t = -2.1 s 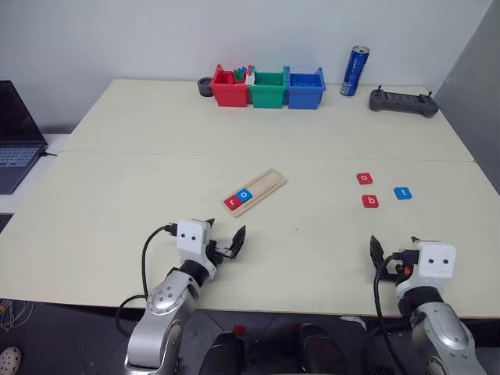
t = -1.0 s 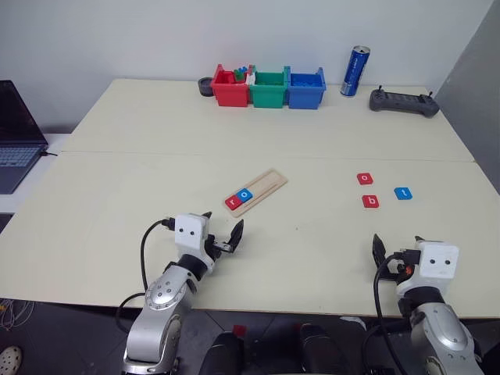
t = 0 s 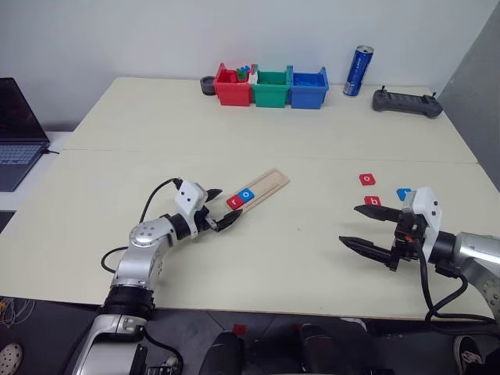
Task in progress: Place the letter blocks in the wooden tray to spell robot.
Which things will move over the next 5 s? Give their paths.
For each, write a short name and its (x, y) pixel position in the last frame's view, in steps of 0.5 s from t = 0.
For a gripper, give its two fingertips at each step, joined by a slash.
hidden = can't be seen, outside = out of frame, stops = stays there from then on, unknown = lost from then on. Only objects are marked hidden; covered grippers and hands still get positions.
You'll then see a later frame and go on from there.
wooden tray: (255, 192) (255, 192) (257, 193) (264, 199) (297, 226) (327, 244) (332, 243) (330, 242) (326, 242) stops
red letter r block: (234, 202) (234, 202) (235, 202) (241, 207) (269, 227) (295, 240) (301, 238) (298, 237) (295, 237) stops
blue letter o block: (245, 195) (245, 195) (246, 195) (253, 200) (283, 225) (311, 240) (317, 239) (314, 238) (311, 238) stops
left gripper: (223, 190)/(243, 209) (230, 192)/(249, 212) (233, 190)/(252, 210) (241, 195)/(255, 215) (272, 215)/(279, 242) (302, 228)/(305, 257) (307, 226)/(310, 256) (305, 225)/(308, 255) (297, 220)/(300, 253) (278, 210)/(284, 243) (271, 210)/(284, 244)
right gripper: (338, 237)/(354, 208) (336, 235)/(352, 206) (334, 235)/(352, 207) (337, 238)/(353, 209) (347, 248)/(358, 212) (351, 249)/(363, 214) (351, 249)/(362, 214) (350, 248)/(362, 213) (353, 248)/(366, 214) (366, 244)/(385, 214) (374, 216)/(403, 198)

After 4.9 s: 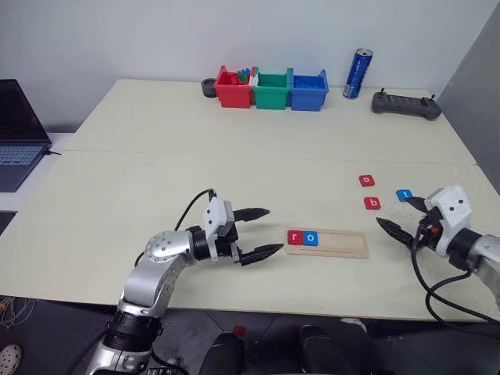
red letter b block: (372, 202) (372, 202) (372, 202) (376, 206) (386, 219) (389, 235) (392, 251) (396, 253) (391, 249) (391, 249) (390, 245)
left gripper: (270, 211)/(284, 245) (273, 209)/(287, 242) (273, 209)/(287, 243) (273, 211)/(287, 246) (274, 214)/(287, 250) (274, 216)/(287, 253) (275, 219)/(287, 255) (277, 217)/(288, 255) stops
right gripper: (376, 218)/(405, 198) (366, 206)/(396, 196) (359, 205)/(387, 201) (367, 208)/(386, 206) (376, 220)/(397, 219) (375, 235)/(402, 235) (374, 250)/(408, 251) (379, 220)/(406, 198) (397, 263)/(398, 228) (385, 267)/(384, 239) (384, 254)/(384, 237)

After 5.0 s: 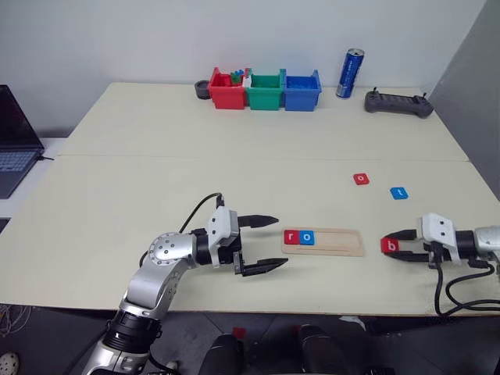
red letter b block: (390, 245) (341, 233) (328, 237) (324, 235) stops
right gripper: (384, 254)/(384, 237) (337, 242)/(335, 224) (324, 246)/(323, 228) (320, 244)/(319, 227) (319, 248)/(318, 225) (320, 246)/(320, 216) (320, 229)/(321, 212) (323, 220)/(324, 215) (334, 220)/(336, 209) (345, 220)/(348, 204) (353, 192)/(370, 186)

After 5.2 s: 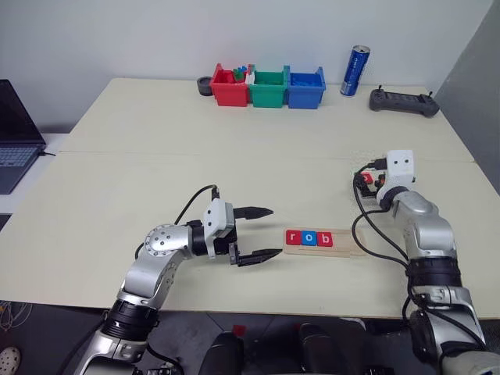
red letter o block: (366, 180) (363, 178) (365, 178) (371, 179) (393, 185) (392, 207) (391, 229) (389, 239) (389, 239) (389, 239) (375, 238)
left gripper: (273, 212)/(283, 250) (272, 197)/(285, 234) (270, 192)/(285, 227) (270, 192)/(285, 227) (270, 196)/(284, 232) (273, 205)/(284, 243) (275, 214)/(284, 253) (278, 217)/(286, 256) (282, 216)/(289, 255) stops
right gripper: (356, 180)/(379, 179) (354, 179)/(374, 178) (356, 180)/(375, 178) (362, 181)/(380, 179) (383, 187)/(404, 185) (379, 207)/(405, 207) (376, 227)/(406, 229) (381, 226)/(406, 215) (388, 246)/(394, 211) (388, 260)/(388, 227) (373, 254)/(372, 227)

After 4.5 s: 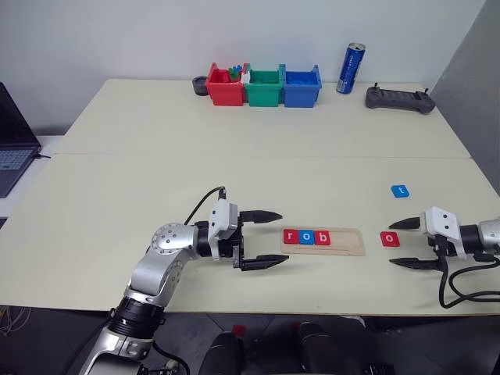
red letter o block: (389, 239) (375, 238) (360, 236) (346, 236) (342, 237) (339, 236) (339, 238) stops
right gripper: (388, 260)/(388, 227) (373, 254)/(372, 227) (357, 248)/(356, 227) (341, 245)/(341, 228) (338, 246)/(337, 229) (334, 245)/(334, 227) (334, 250)/(333, 222) (343, 243)/(342, 224) (352, 233)/(352, 231) (345, 240)/(345, 237) (352, 238)/(352, 235)

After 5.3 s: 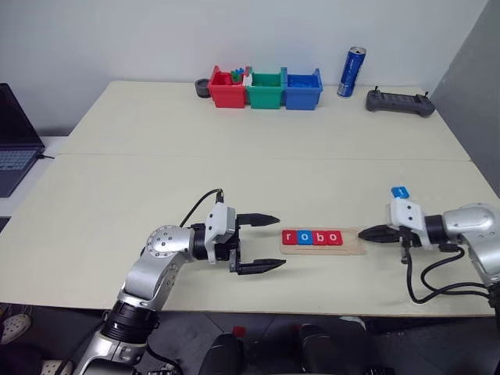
blue letter t block: (400, 192) (400, 192) (400, 192) (400, 192) (400, 192) (400, 199) (394, 219) (388, 239) stops
left gripper: (280, 220)/(286, 260) (280, 220)/(286, 259) (284, 215)/(290, 255) (284, 211)/(291, 251) (284, 208)/(292, 247) (284, 206)/(293, 245) (283, 206)/(292, 245) (283, 206)/(291, 246) (284, 208)/(292, 248) (284, 211)/(292, 251) (285, 213)/(292, 253)
right gripper: (358, 236)/(358, 234) (373, 206)/(397, 184) (392, 191)/(419, 188) (392, 192)/(415, 190) (392, 192)/(412, 191) (390, 199)/(409, 199) (382, 220)/(405, 219) (373, 240)/(401, 240) (373, 242)/(400, 233) (384, 247)/(394, 224) (390, 252)/(387, 218)

